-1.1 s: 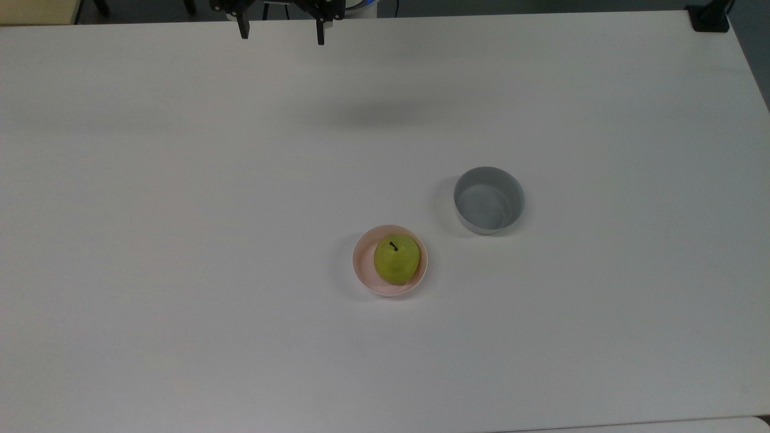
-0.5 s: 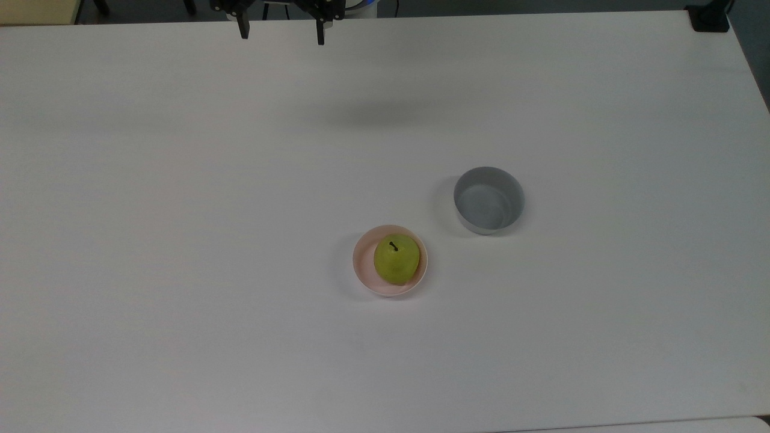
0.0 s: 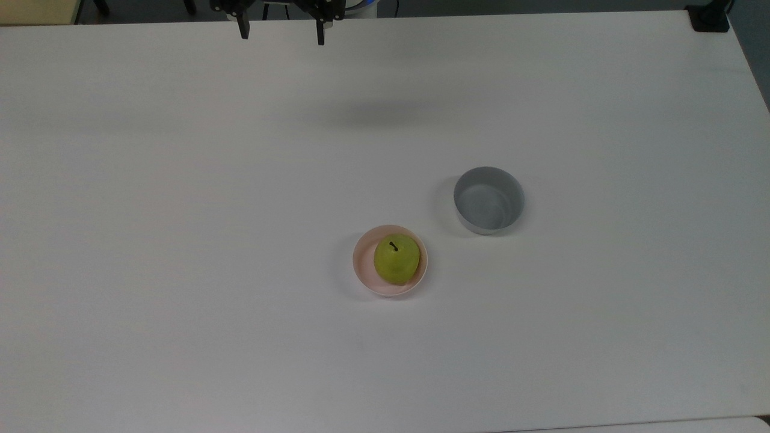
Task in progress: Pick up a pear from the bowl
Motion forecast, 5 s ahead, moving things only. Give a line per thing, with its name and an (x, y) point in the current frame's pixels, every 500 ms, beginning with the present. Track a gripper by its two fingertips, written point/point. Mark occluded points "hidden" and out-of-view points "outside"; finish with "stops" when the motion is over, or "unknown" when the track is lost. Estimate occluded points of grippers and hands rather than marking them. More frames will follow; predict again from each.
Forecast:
green pear: (397, 259) (397, 259) (397, 259) (397, 259) (397, 259) (396, 259) (393, 260) (389, 263) (390, 261) (381, 238) (326, 228)
gripper: (247, 32)/(317, 38) (250, 35)/(320, 40) (276, 77)/(344, 78) (326, 168)/(388, 166) (351, 224)/(409, 220) (358, 247)/(414, 242) (361, 255)/(413, 252) (367, 258)/(408, 255) (369, 259)/(410, 256) (366, 226)/(411, 224) (292, 218)/(338, 220)

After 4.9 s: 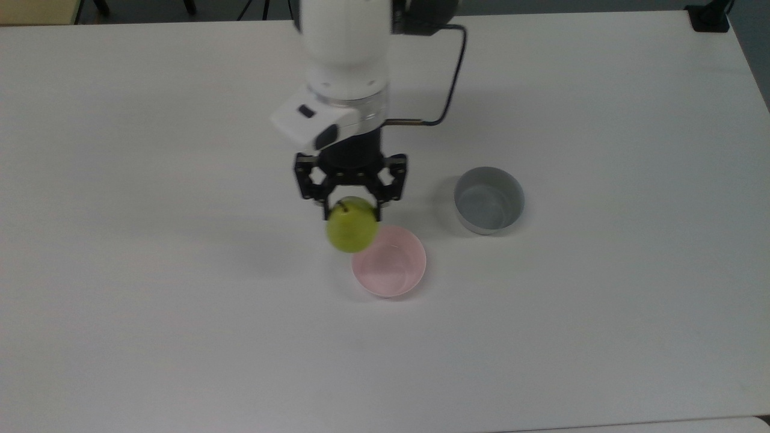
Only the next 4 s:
green pear: (351, 225) (253, 240) (253, 278) (257, 290) stops
gripper: (326, 216)/(372, 217) (227, 231)/(273, 235) (228, 273)/(272, 276) (233, 284)/(275, 287) (219, 269)/(279, 272) (223, 176)/(289, 180) (247, 59)/(317, 60) (255, 31)/(325, 34) unknown

